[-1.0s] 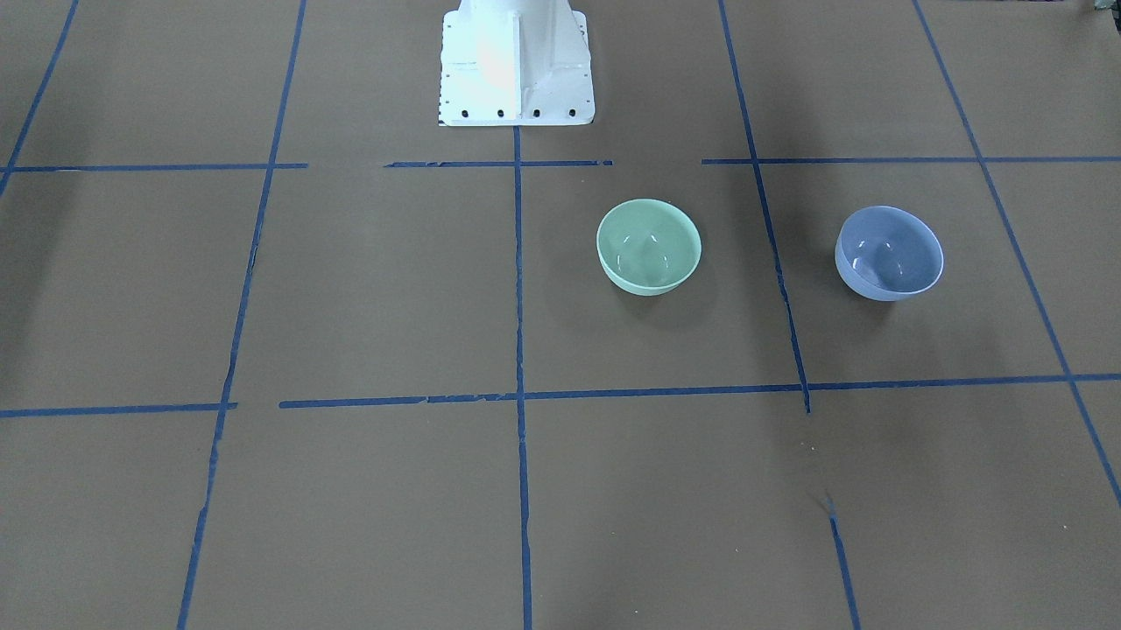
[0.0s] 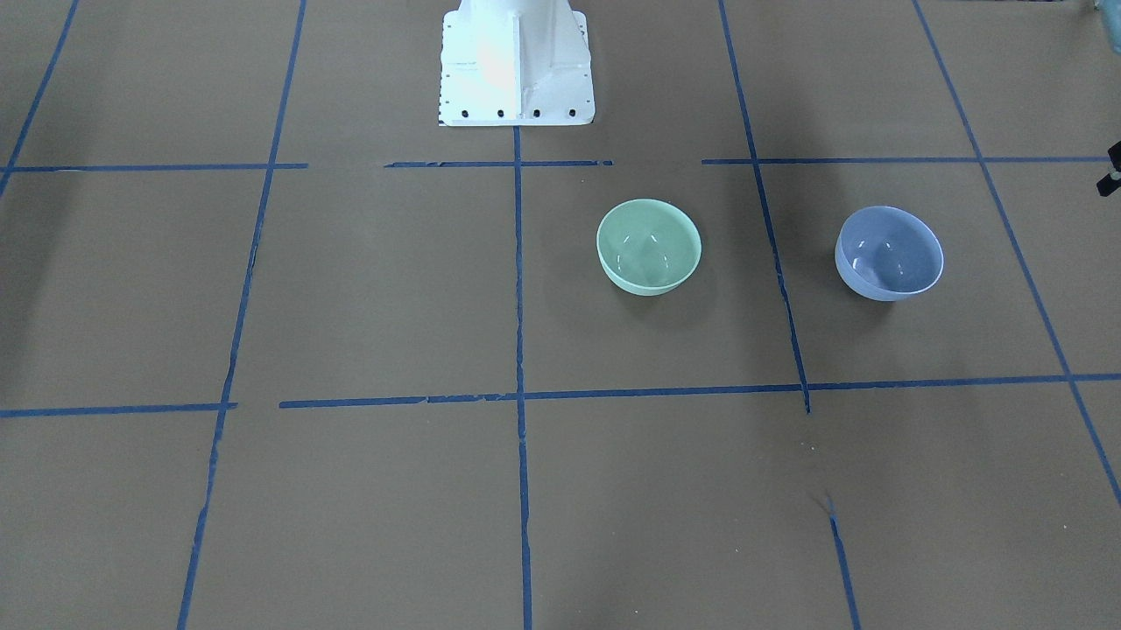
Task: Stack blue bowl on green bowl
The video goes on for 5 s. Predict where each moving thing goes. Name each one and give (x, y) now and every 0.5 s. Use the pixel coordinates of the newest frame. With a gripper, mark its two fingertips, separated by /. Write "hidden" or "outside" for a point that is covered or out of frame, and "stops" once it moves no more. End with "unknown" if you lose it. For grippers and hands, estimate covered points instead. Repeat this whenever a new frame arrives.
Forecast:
blue bowl: (888, 254) (888, 254) (887, 253) (871, 248) (854, 244) (790, 234) (691, 221) (650, 224) (645, 232) (651, 237) (652, 238)
black robot gripper: (1102, 194)/(1119, 200) (1006, 218)/(1044, 220) (915, 240)/(970, 240) (906, 237)/(943, 236) (897, 235)/(917, 232) (834, 225)/(845, 221) (733, 210)/(743, 205) (691, 210)/(701, 204) (682, 216)/(698, 210) (677, 220)/(715, 208) (834, 223)/(899, 225)

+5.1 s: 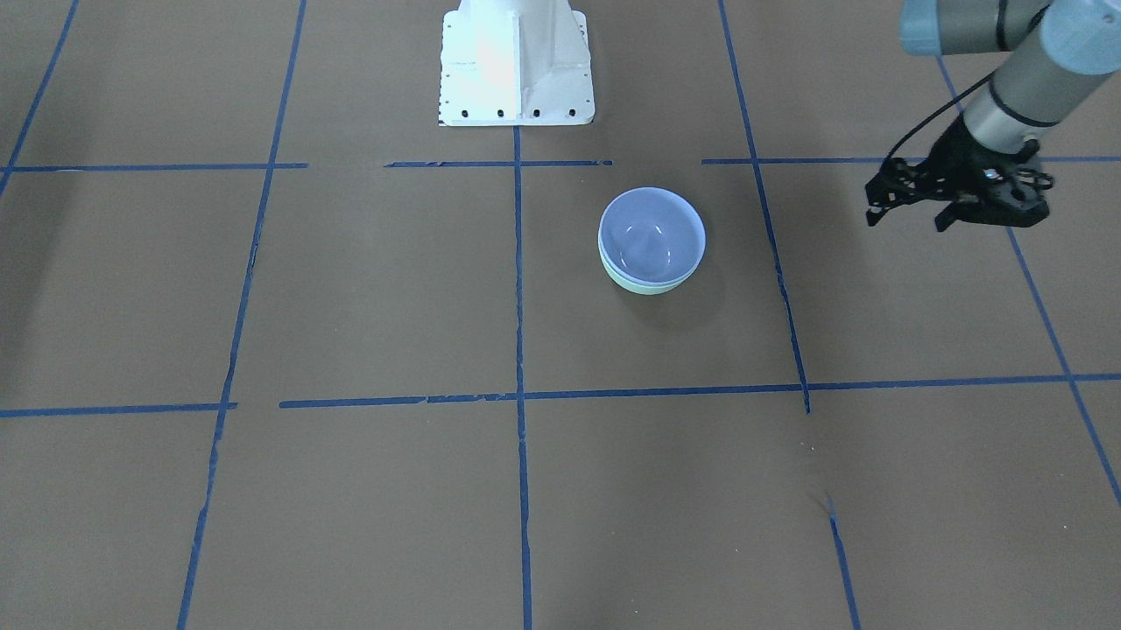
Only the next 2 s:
black robot gripper: (871, 224)/(941, 229) (1002, 197)/(1050, 203) (1088, 178)/(1119, 185) outside outside

